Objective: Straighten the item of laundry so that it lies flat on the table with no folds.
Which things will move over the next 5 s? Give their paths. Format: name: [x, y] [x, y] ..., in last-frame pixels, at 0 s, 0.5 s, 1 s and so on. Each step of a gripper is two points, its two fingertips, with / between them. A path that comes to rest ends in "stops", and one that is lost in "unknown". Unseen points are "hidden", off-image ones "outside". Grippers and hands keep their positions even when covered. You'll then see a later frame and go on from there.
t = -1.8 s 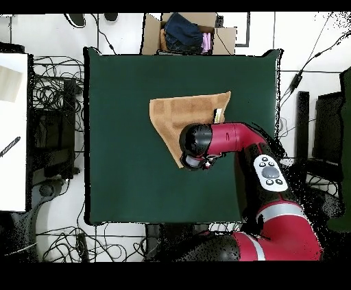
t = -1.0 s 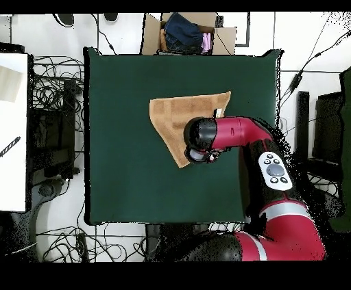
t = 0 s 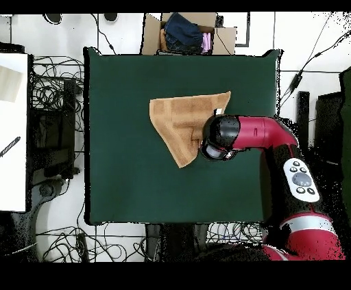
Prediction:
tan towel: [190, 125] [190, 125] [190, 125] [190, 125] [190, 125] [190, 125] [190, 125] [190, 130] [190, 136] [191, 139] [191, 142]
gripper: [214, 149]/[223, 155] [213, 146]/[223, 152] [210, 140]/[219, 145] [208, 137]/[218, 142] [209, 137]/[218, 142] [213, 139]/[213, 139] [213, 139]/[213, 139] [211, 147]/[211, 147] [211, 159]/[211, 159] [214, 164]/[214, 164] [214, 170]/[214, 170]

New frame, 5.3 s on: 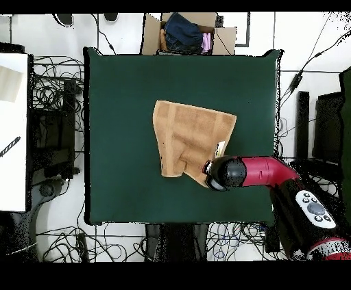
tan towel: [191, 143] [194, 148] [197, 153] [200, 158] [201, 161] stops
gripper: [214, 172]/[214, 172] [216, 179]/[216, 179] [221, 183]/[221, 183] [226, 187]/[226, 187] [227, 191]/[227, 191] [226, 191]/[226, 191] [226, 190]/[226, 190] [221, 187]/[231, 188] [221, 185]/[230, 187] [224, 183]/[234, 185] [227, 180]/[237, 182]

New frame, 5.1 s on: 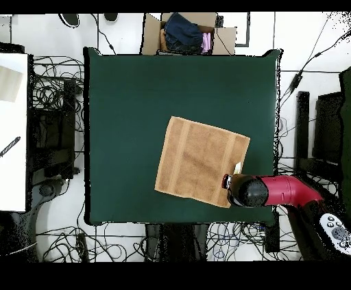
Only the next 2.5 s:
gripper: [228, 179]/[237, 182] [227, 180]/[237, 183] [229, 180]/[239, 182] [233, 176]/[244, 178] [234, 173]/[245, 175] [234, 170]/[245, 173]

